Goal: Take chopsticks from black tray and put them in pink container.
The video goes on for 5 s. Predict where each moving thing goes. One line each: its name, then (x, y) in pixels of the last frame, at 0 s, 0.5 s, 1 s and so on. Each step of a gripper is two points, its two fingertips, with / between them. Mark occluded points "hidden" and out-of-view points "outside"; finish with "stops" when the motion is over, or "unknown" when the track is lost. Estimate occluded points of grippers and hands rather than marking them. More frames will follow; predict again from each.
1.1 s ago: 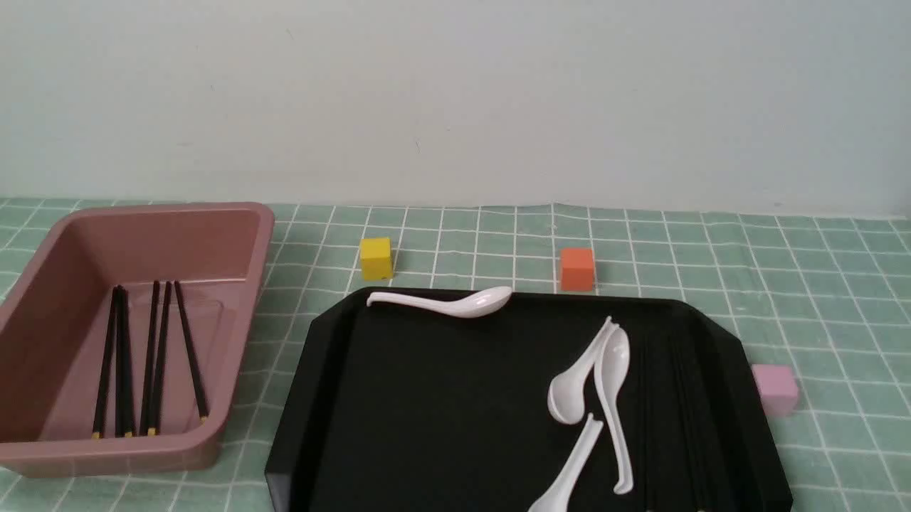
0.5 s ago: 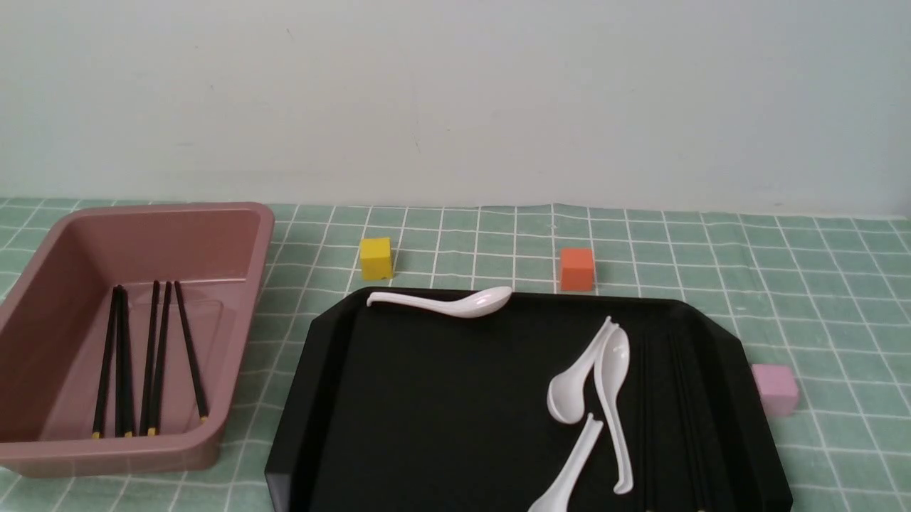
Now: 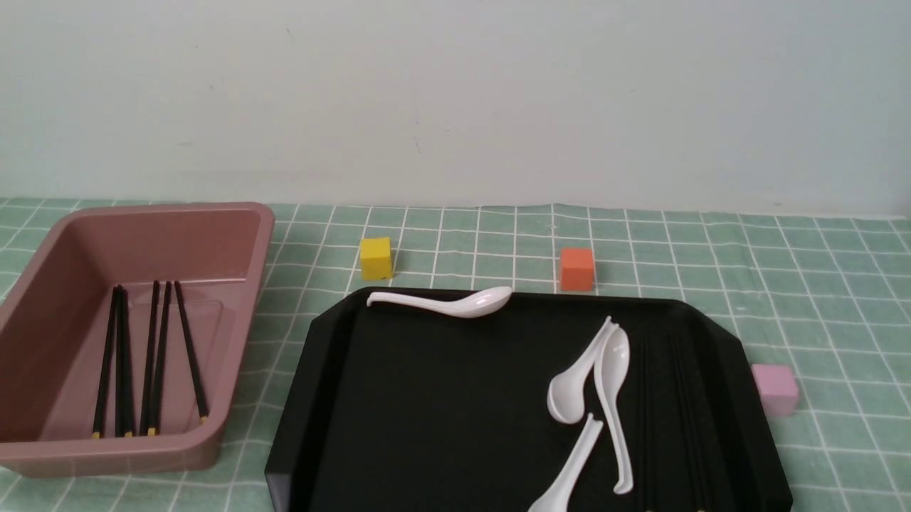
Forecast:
black chopsticks with gold ends: (646, 427) (646, 427) (646, 427) (646, 427) (646, 427) (646, 427) (652, 407) (392, 299) (164, 263) (168, 346) (173, 351)
robot's right gripper: outside outside outside outside outside outside outside (439, 348)/(460, 348) (108, 373)/(130, 369) (146, 381)/(182, 368) (469, 112)/(469, 112)

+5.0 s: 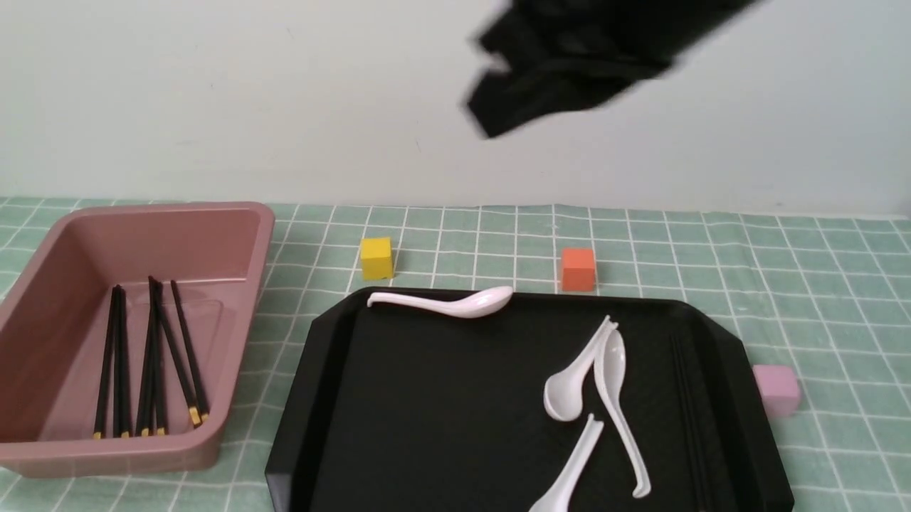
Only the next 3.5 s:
robot's right gripper: (503, 113)/(504, 113) outside (876, 495)/(878, 492) outside outside outside stops

